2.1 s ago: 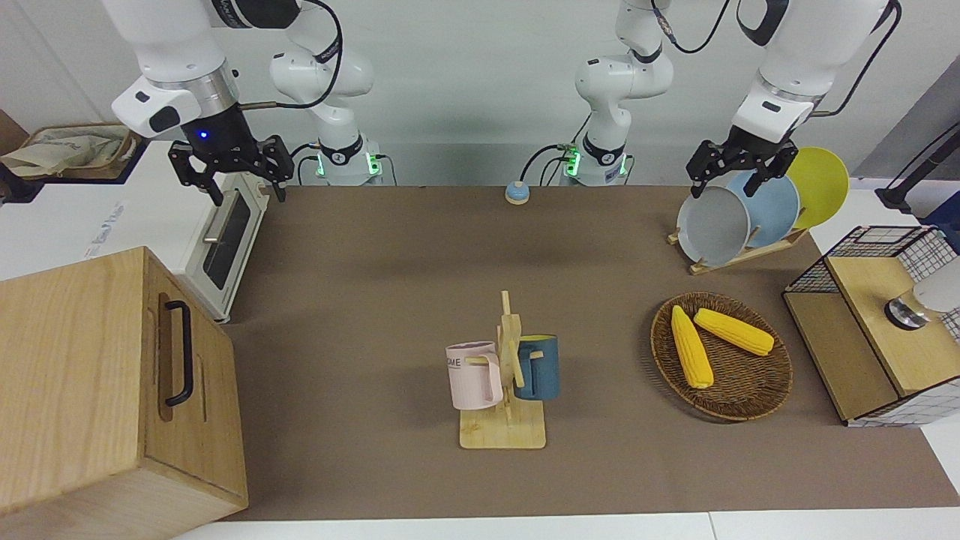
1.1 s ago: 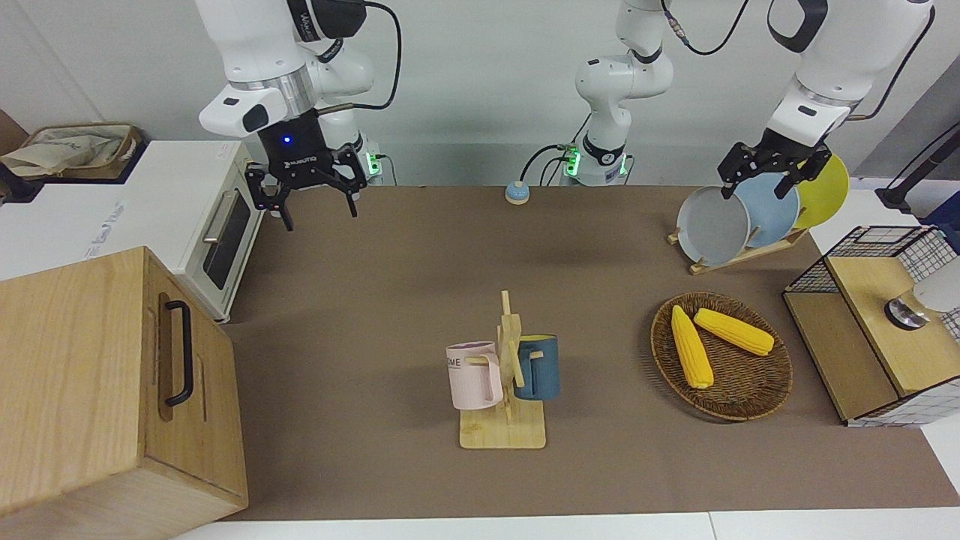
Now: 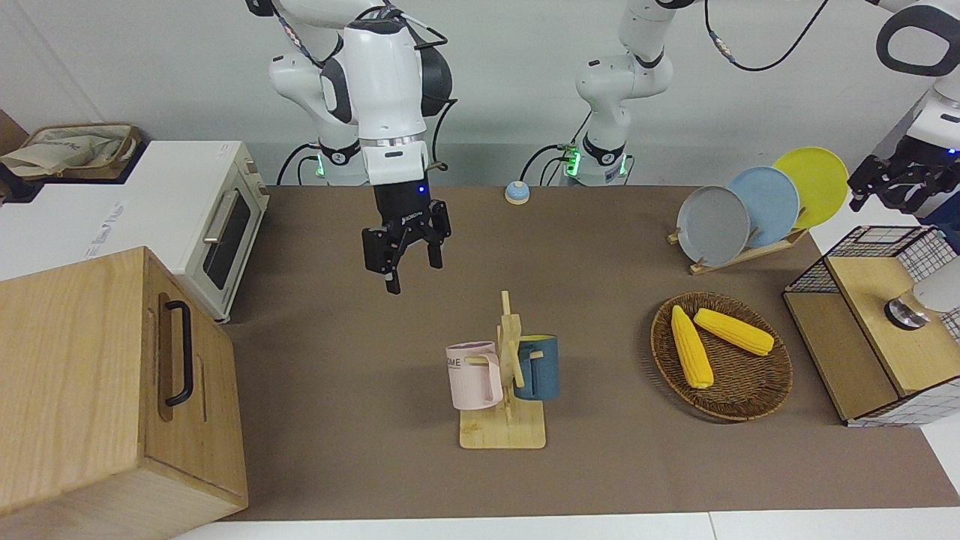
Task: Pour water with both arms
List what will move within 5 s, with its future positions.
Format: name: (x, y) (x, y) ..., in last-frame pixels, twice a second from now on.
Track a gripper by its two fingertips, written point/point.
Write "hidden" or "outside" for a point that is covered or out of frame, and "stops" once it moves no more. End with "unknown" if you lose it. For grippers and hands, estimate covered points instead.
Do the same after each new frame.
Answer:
left gripper: (396, 293)/(438, 268) (409, 326)/(446, 299) (422, 343)/(458, 313) (431, 359)/(466, 328) (441, 371)/(473, 340) (447, 374)/(471, 347) (452, 373)/(466, 351) stops
right gripper: (854, 208)/(910, 212) (884, 221)/(940, 227) (901, 244)/(954, 251) (907, 268)/(957, 274) (910, 285)/(956, 292) (911, 292)/(951, 299) (915, 295)/(946, 300) (919, 297)/(942, 301) (921, 299)/(942, 301) (922, 299)/(943, 301) (930, 297)/(950, 300)

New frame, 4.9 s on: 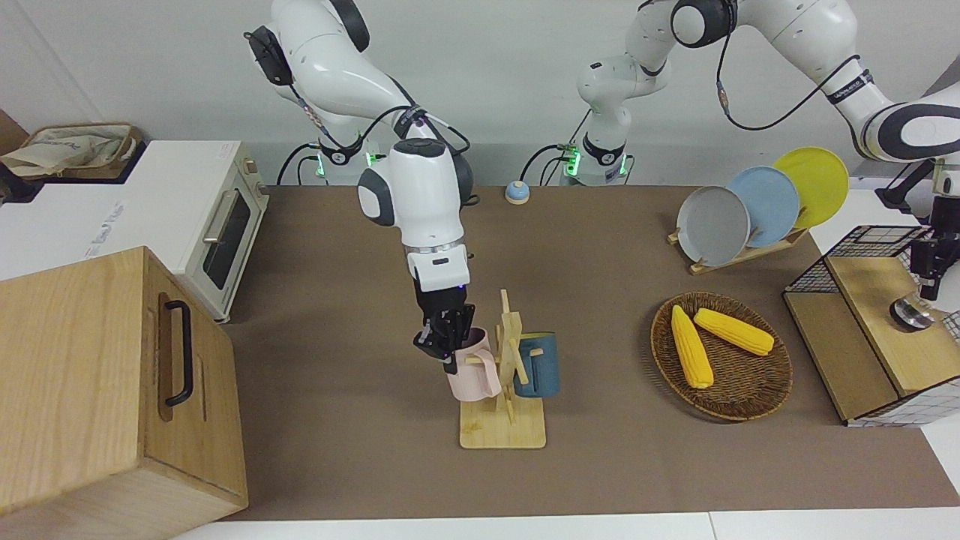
pink mug: (473, 365) (468, 365) (464, 363) (454, 360) (435, 358) (393, 358) (356, 352) (333, 334) (348, 301) (418, 268) (452, 250)
white bottle with silver cap: (941, 293) (946, 288) (950, 279) (953, 270) (954, 258) (951, 237) (943, 218) (920, 205) (879, 191) (817, 183) (768, 178)
left gripper: (451, 372)/(463, 347) (447, 372)/(459, 347) (443, 370)/(455, 345) (433, 367)/(445, 342) (414, 366)/(426, 340) (369, 366)/(382, 340) (329, 361)/(344, 335) (305, 342)/(321, 319) (321, 303)/(343, 287) (397, 265)/(419, 251) (432, 245)/(453, 235)
right gripper: (927, 299)/(948, 301) (937, 291)/(956, 294) (944, 281)/(958, 284) (946, 273)/(958, 276) (948, 261)/(958, 264) (948, 239)/(958, 242) (938, 221)/(951, 224) (900, 213)/(924, 217) (846, 206)/(876, 206) (786, 196)/(815, 197) (740, 188)/(771, 190)

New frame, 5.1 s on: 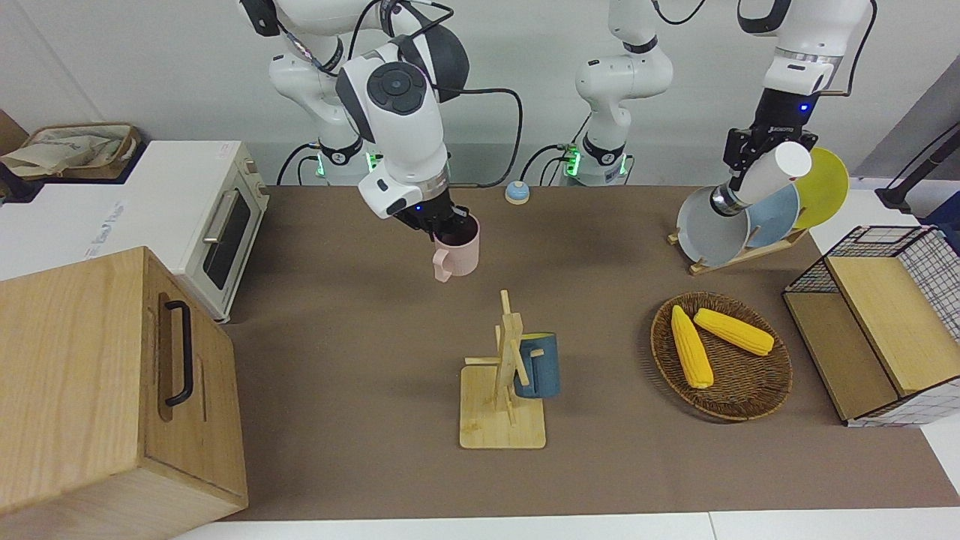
pink mug: (456, 247) (486, 238) (526, 241) (563, 254) (585, 262) (588, 270) stops
white bottle with silver cap: (762, 177) (709, 173) (677, 178) (670, 182) (669, 183) (669, 183) (669, 183) (664, 185) (649, 187) (630, 193) (619, 204)
left gripper: (437, 243)/(458, 233) (467, 233)/(488, 224) (508, 235)/(527, 226) (548, 248)/(567, 240) (572, 256)/(588, 249) (572, 263)/(592, 259) (560, 259)/(598, 264) (547, 252)/(595, 262) (510, 257)/(558, 262) (442, 269)/(490, 266) (353, 281)/(407, 270)
right gripper: (734, 187)/(765, 189) (683, 182)/(716, 183) (653, 185)/(686, 188) (647, 188)/(680, 191) (646, 189)/(679, 192) (646, 189)/(679, 192) (646, 189)/(679, 192) (641, 191)/(674, 194) (627, 192)/(660, 195) (610, 195)/(644, 198) (600, 206)/(636, 206)

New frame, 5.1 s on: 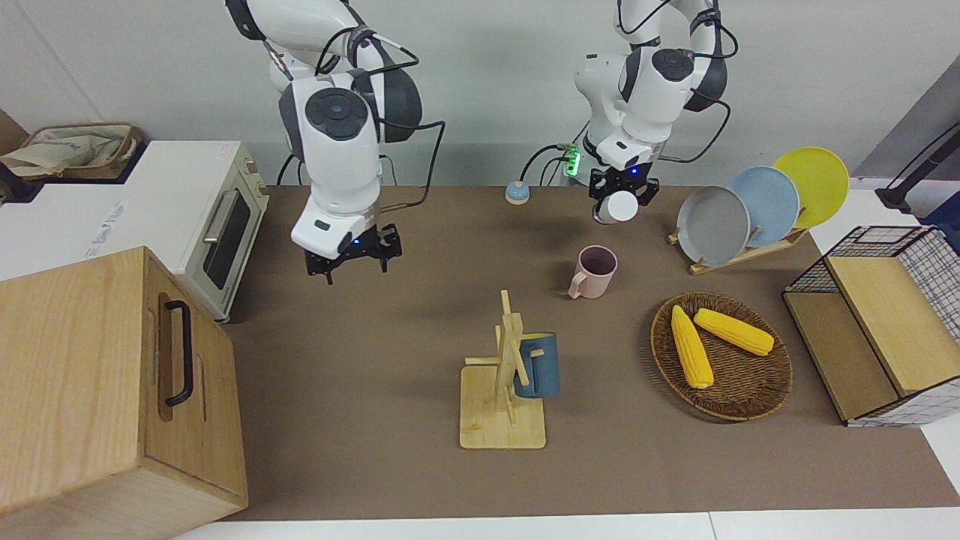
white bottle with silver cap: (617, 207) (615, 211) (611, 216) (607, 225) stops
left gripper: (330, 283)/(386, 272) (272, 271)/(329, 263) (247, 246)/(305, 243) (230, 227)/(289, 226) (218, 222)/(278, 222) (220, 216)/(281, 214) (226, 213)/(288, 210) stops

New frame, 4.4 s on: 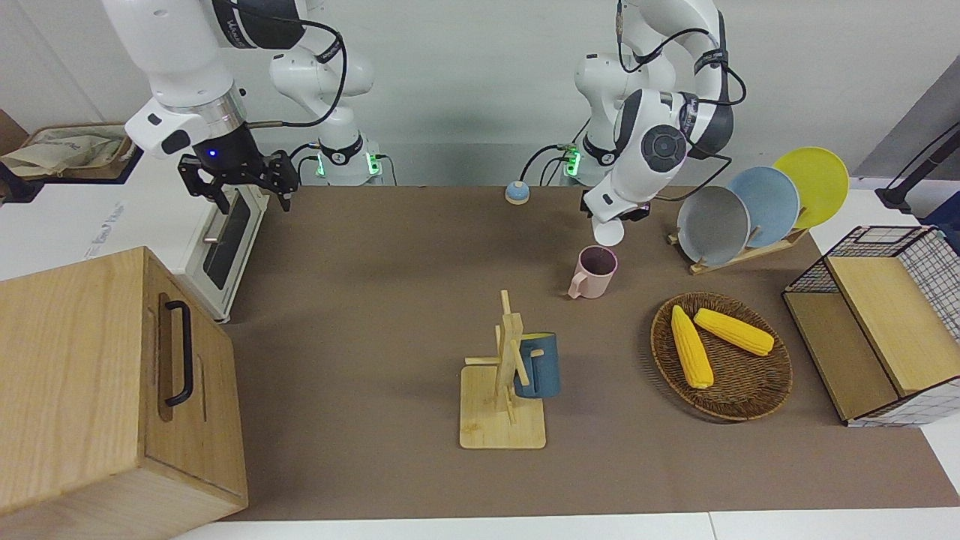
white bottle with silver cap: (606, 229) (607, 228) (608, 227) (609, 226) (610, 224) (614, 220) (621, 208) (654, 209) (714, 202) (799, 202) (881, 207)
right gripper: (588, 220)/(624, 220) (589, 219)/(625, 219) (590, 217)/(626, 218) (591, 216)/(627, 217) (591, 217)/(628, 216) (592, 218)/(631, 216) (598, 211)/(635, 211) (631, 217)/(665, 217) (691, 213)/(723, 213) (771, 216)/(803, 216) (850, 224)/(881, 223)

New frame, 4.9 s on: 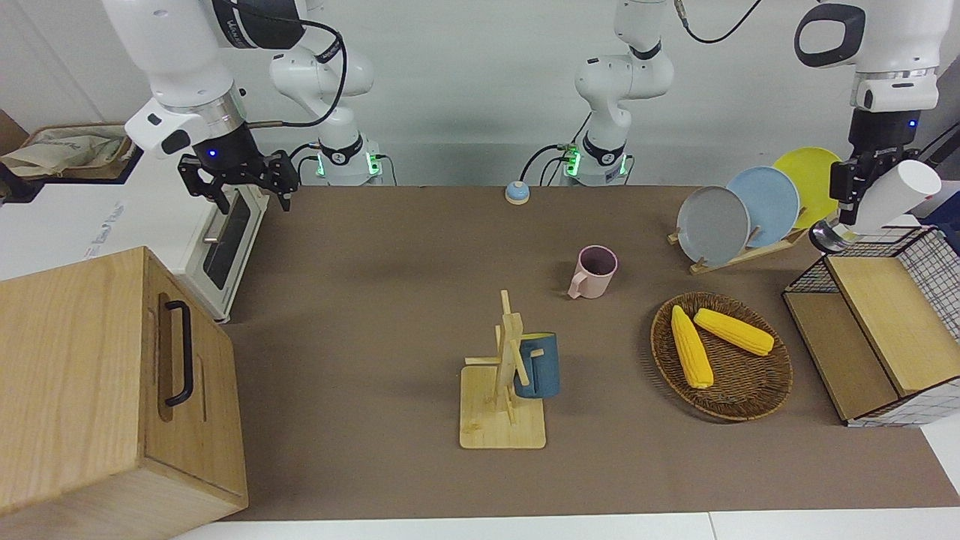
white bottle with silver cap: (878, 204) (901, 223) (924, 243) (945, 262) (937, 273) stops
right gripper: (846, 222)/(878, 220) (875, 237)/(905, 237) (904, 252)/(932, 253) (931, 266)/(957, 269) (921, 279)/(948, 282) (913, 286)/(944, 289) (912, 282)/(950, 287) (910, 271)/(954, 274) (880, 240)/(928, 245) (850, 208)/(903, 217) (808, 195)/(863, 201)

